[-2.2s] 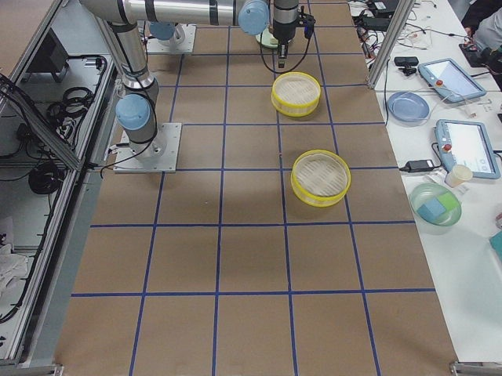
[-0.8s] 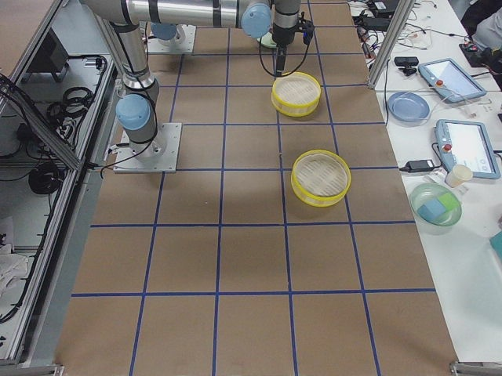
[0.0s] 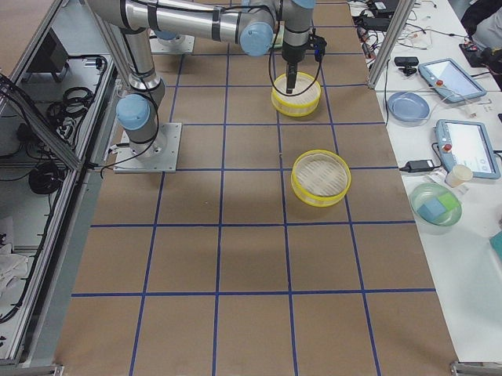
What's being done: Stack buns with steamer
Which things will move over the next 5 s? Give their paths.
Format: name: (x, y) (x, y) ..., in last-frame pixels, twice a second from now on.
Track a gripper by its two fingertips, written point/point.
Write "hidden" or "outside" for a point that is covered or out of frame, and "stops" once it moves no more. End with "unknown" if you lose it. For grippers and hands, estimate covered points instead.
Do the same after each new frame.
yellow steamer tray: (321, 178) (321, 178) (321, 178) (321, 178) (321, 178) (321, 178) (318, 177) (316, 175) (316, 162) (315, 149) (316, 120)
white bun: hidden hidden (280, 37) (283, 38) (294, 41) (306, 44) (303, 58) (298, 71) hidden hidden hidden
robot's left gripper: (284, 8)/(287, 17) (281, 21)/(283, 31) (278, 32)/(279, 40) (281, 35)/(282, 37) (298, 25)/(298, 26) (309, 42)/(310, 42) (306, 63)/(306, 64) (300, 70)/(305, 72) (299, 66)/(309, 68) (305, 45)/(313, 49) (298, 11)/(304, 16)
robot's right gripper: (290, 76)/(289, 93) (307, 120)/(308, 138) (322, 164)/(326, 184) (324, 183)/(329, 201) (320, 192)/(325, 208) (320, 200)/(322, 205) (321, 202)/(321, 204) (324, 197)/(325, 198) (326, 190)/(327, 192) (322, 170)/(323, 172) (321, 137)/(322, 138)

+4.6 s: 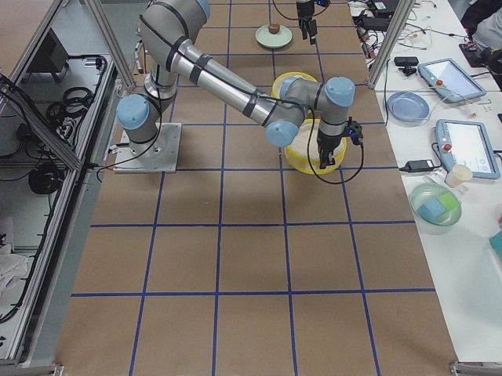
yellow steamer tray: (315, 146) (316, 114) (308, 96) (301, 83) stops
brown bun: (274, 28) (274, 28) hidden hidden hidden hidden hidden (285, 13) hidden hidden hidden
robot's left gripper: (306, 38)/(313, 42) (295, 7)/(301, 14) (281, 8)/(282, 17) (275, 21)/(276, 29) (275, 26)/(275, 31) (277, 26)/(277, 27) (283, 18)/(283, 19) (286, 13)/(286, 14) (287, 13)/(287, 14) (288, 13)/(288, 14) (296, 15)/(296, 15)
robot's right gripper: (322, 165)/(323, 167) (320, 130)/(320, 132) (308, 101)/(308, 102) (297, 97)/(297, 98) (296, 96)/(296, 97) (296, 96)/(295, 97) (296, 94)/(295, 99) (297, 92)/(295, 101) (298, 86)/(295, 95) (289, 67)/(288, 77) (284, 45)/(285, 60)

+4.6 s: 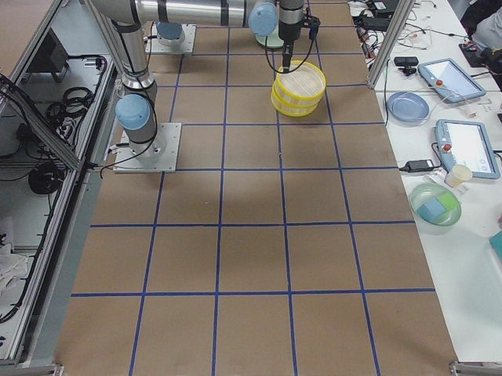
brown bun: hidden hidden hidden (309, 40) (307, 50) (305, 60) (307, 73) stops
robot's left gripper: (289, 13)/(289, 14) (297, 16)/(298, 17) (309, 28)/(310, 28) (310, 42)/(311, 42) (303, 58)/(306, 58) (298, 59)/(308, 59) (296, 56)/(310, 56) (301, 43)/(312, 44) (299, 7)/(303, 15) outside outside
robot's right gripper: (288, 62)/(286, 72) (283, 45)/(285, 60) stops

